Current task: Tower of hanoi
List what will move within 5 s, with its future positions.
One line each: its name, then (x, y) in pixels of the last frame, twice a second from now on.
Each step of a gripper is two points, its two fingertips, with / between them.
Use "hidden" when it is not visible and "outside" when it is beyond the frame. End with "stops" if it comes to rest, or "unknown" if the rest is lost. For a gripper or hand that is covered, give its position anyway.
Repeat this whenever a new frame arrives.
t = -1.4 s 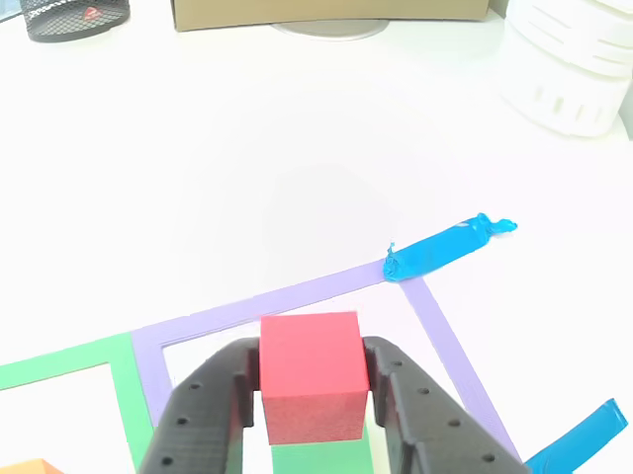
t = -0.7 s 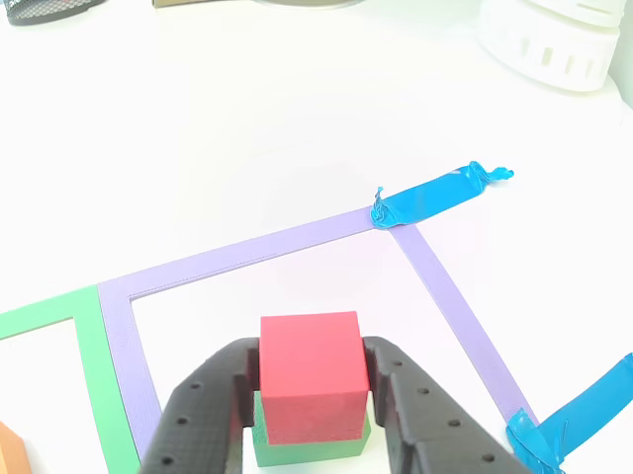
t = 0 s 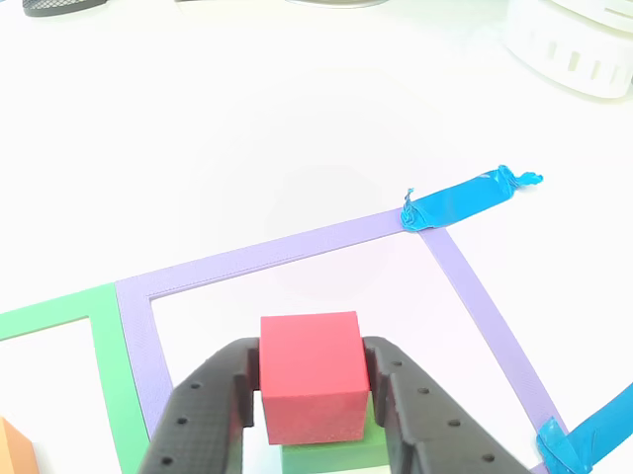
red cube: (314, 377) (309, 411) (304, 446) (326, 421) (390, 308) (428, 230) (452, 215) (483, 287) (526, 363) (559, 349) (583, 340)
orange block: (14, 449) hidden hidden hidden (253, 294) (256, 262) (248, 256) (231, 343) (243, 423) (243, 419) (226, 420)
green block: (333, 425) (338, 442) (342, 460) (361, 427) (403, 320) (433, 245) (455, 235) (484, 312) (523, 393) (554, 388) (578, 384)
black robot gripper: (252, 341)/(370, 340) (253, 341)/(369, 340) (253, 341)/(368, 340) (265, 341)/(368, 340) (293, 343)/(368, 340) (295, 343)/(368, 340) (200, 347)/(368, 340) (54, 360)/(368, 340) (26, 368)/(368, 340) stops

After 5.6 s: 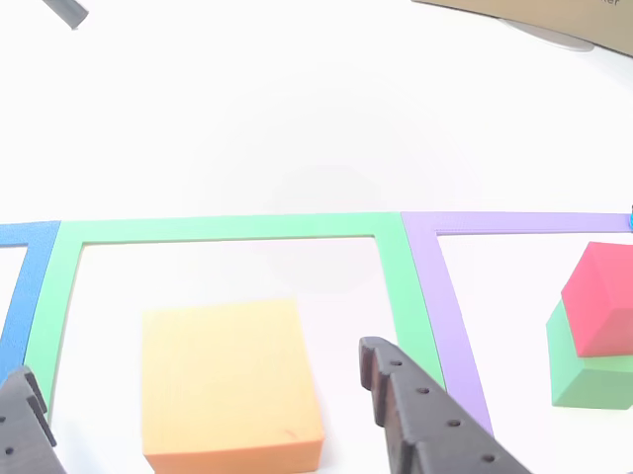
red cube: (607, 299) (618, 300) (625, 301) (625, 300) (625, 300) (614, 387) (584, 440) (548, 451) (541, 435) (571, 385) hidden
orange block: (230, 390) (257, 385) (274, 382) stops
green block: (596, 352) (608, 351) (614, 350) (614, 350) (614, 350) (600, 425) (568, 458) (542, 459) (538, 451) (565, 401) hidden
black robot gripper: (26, 367)/(368, 340) (36, 365)/(368, 340) (69, 359)/(368, 340) (135, 348)/(369, 340) (175, 342)/(369, 340) stops

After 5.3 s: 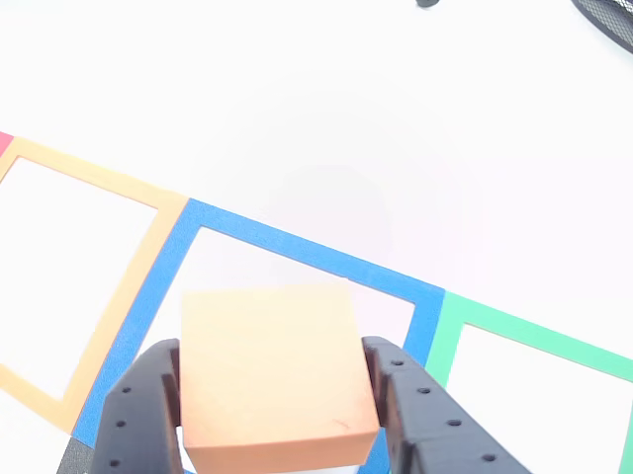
red cube: hidden hidden hidden hidden hidden hidden hidden hidden (448, 325) (387, 298) (326, 271)
orange block: (276, 379) (276, 379) (276, 379) (276, 379) (276, 376) hidden hidden (128, 434) (25, 345) hidden hidden
green block: hidden hidden hidden hidden hidden hidden hidden hidden (450, 341) (394, 311) (338, 281)
black robot gripper: (175, 342)/(369, 340) (175, 342)/(369, 340) (175, 342)/(369, 340) (175, 342)/(369, 340) (174, 342)/(369, 340) (132, 347)/(368, 340) (137, 349)/(368, 340) (294, 343)/(368, 340) (293, 344)/(368, 340) (220, 345)/(368, 340) (148, 347)/(368, 340)

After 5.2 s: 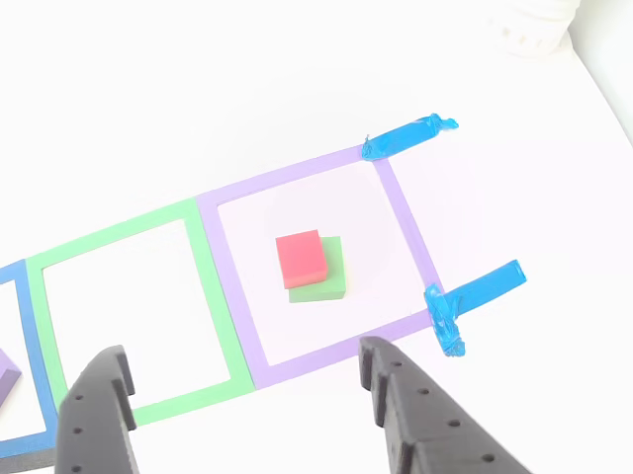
red cube: (302, 260) (262, 381) (244, 397) (265, 376) (282, 377) (295, 390) (312, 393) stops
green block: (315, 270) (286, 398) (275, 422) (298, 410) (316, 416) (326, 429) (318, 424) (342, 443) (393, 393) (443, 342) (502, 358)
black robot gripper: (119, 348)/(368, 340) (48, 361)/(368, 340) (44, 362)/(368, 340) (44, 362)/(368, 340) (74, 356)/(368, 340) (135, 346)/(368, 340) (251, 341)/(369, 340) stops

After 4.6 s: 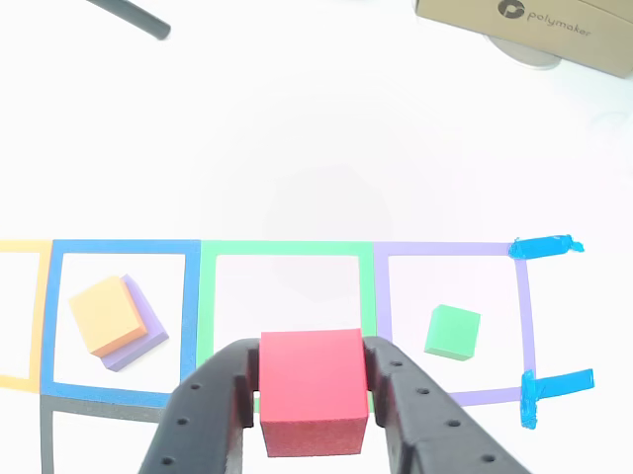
red cube: (313, 392) (313, 392) (313, 392) (313, 392) (313, 392) (313, 392) (316, 435) hidden (214, 389) (207, 279) (142, 248)
orange block: (108, 316) hidden hidden hidden hidden hidden hidden hidden (15, 392) (46, 302) hidden
green block: (453, 332) (514, 364) (575, 397) (614, 410) (615, 384) (613, 348) (609, 397) (534, 468) (415, 351) (355, 240) (302, 195)
black robot gripper: (252, 341)/(369, 340) (252, 341)/(369, 340) (252, 341)/(369, 340) (252, 341)/(369, 340) (252, 341)/(369, 340) (252, 341)/(369, 340) (154, 343)/(368, 340) (299, 344)/(368, 340) (308, 344)/(368, 340) (289, 343)/(368, 340) (203, 342)/(368, 340)

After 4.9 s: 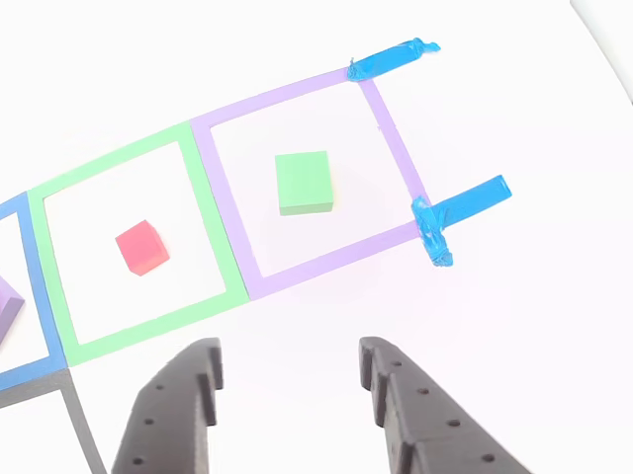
red cube: (142, 248) hidden hidden hidden hidden hidden hidden hidden hidden (39, 472) hidden
green block: (305, 183) (290, 244) (276, 304) (262, 365) (260, 363) (259, 360) (266, 362) (284, 363) (297, 363) stops
black robot gripper: (214, 341)/(368, 340) (159, 347)/(368, 340) (104, 354)/(368, 340) (49, 360)/(368, 340) (50, 360)/(368, 340) (51, 360)/(368, 340) (77, 354)/(368, 340) (162, 345)/(369, 340) (212, 341)/(371, 340) stops

